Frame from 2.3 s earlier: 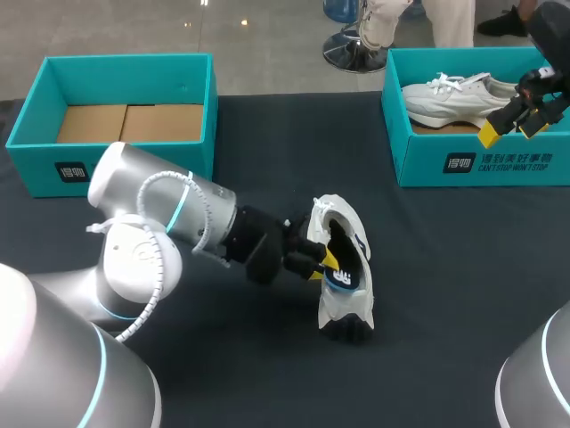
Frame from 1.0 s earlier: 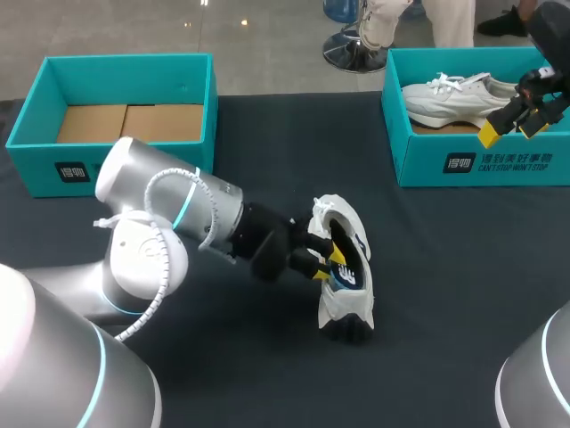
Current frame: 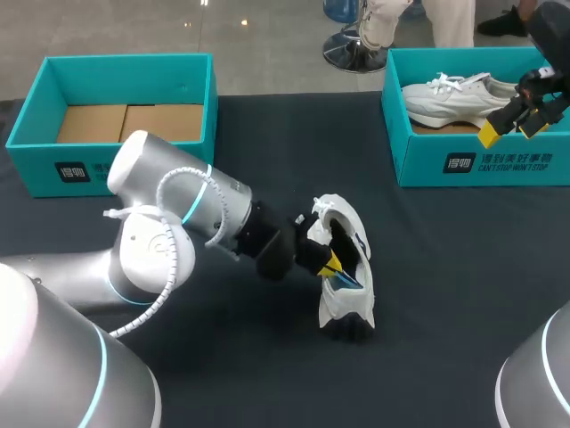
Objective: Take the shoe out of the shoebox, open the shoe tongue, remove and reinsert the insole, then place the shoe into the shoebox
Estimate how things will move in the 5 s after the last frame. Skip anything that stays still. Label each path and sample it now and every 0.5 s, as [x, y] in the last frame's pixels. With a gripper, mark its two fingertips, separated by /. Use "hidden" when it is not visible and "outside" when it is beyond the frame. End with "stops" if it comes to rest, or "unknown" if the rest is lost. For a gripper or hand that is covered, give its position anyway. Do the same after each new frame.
robot's left gripper: [339, 270]/[338, 271] [347, 256]/[332, 272] [347, 242]/[316, 275] [354, 250]/[312, 279] [358, 251]/[310, 271] [343, 267]/[327, 272] [336, 279]/[335, 279] [343, 285]/[342, 285] [335, 281]/[334, 281] [335, 288]/[334, 288] [339, 290]/[339, 290]

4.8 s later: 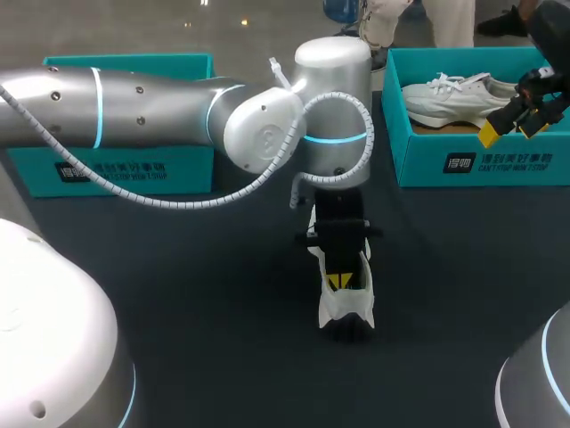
robot's left gripper: [340, 286]/[339, 286] [344, 295]/[344, 295] [347, 295]/[347, 295] [344, 291]/[343, 291] [343, 301]/[343, 301] [345, 297]/[344, 297] [344, 277]/[344, 277] [344, 266]/[343, 266] [341, 261]/[340, 261] [351, 260]/[329, 263] [363, 258]/[318, 264]

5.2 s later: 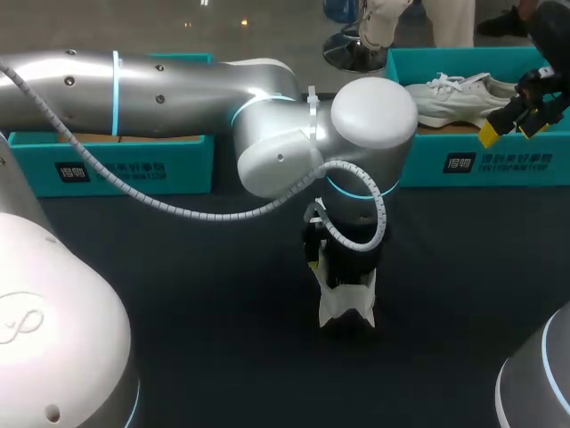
robot's left gripper: [363, 258]/[317, 263] [364, 251]/[319, 256] [366, 239]/[320, 245] [365, 211]/[317, 219] [338, 197]/[320, 199] [331, 219]/[331, 219] [331, 245]/[331, 245] [312, 244]/[312, 244] [324, 239]/[299, 255] [326, 241]/[295, 273] [320, 262]/[309, 302]

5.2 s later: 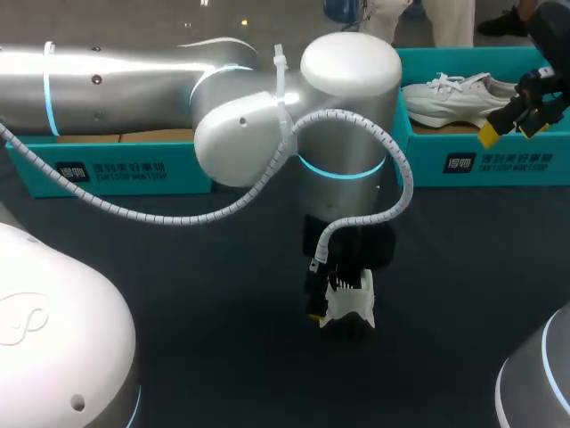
white and black sneaker: [342, 267] [342, 267] [342, 267] [342, 267] [339, 265] [334, 263] [329, 258] [324, 248] [321, 232] [321, 214] [321, 207]
robot's left gripper: [327, 272]/[316, 315] [339, 286]/[331, 330] [344, 289]/[338, 333] [348, 290]/[344, 334] [345, 296]/[344, 322] [349, 308]/[348, 319] [346, 312]/[345, 316] [331, 303]/[330, 308] [322, 286]/[320, 291] [320, 271]/[318, 276] [320, 271]/[318, 276]

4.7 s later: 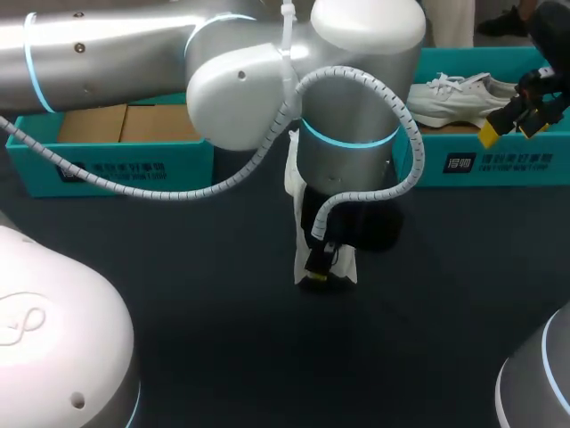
white and black sneaker: [321, 207] [321, 207] [303, 182] [250, 154] [190, 138] [141, 130] [98, 120] [76, 105] [37, 80] [31, 76] [32, 78]
robot's left gripper: [320, 271]/[318, 276] [320, 271]/[318, 276] [304, 247]/[302, 252] [233, 195]/[230, 198] [148, 171]/[145, 174] [81, 152]/[78, 155] [77, 153]/[74, 155] [47, 133]/[44, 135] [3, 105]/outside outside outside

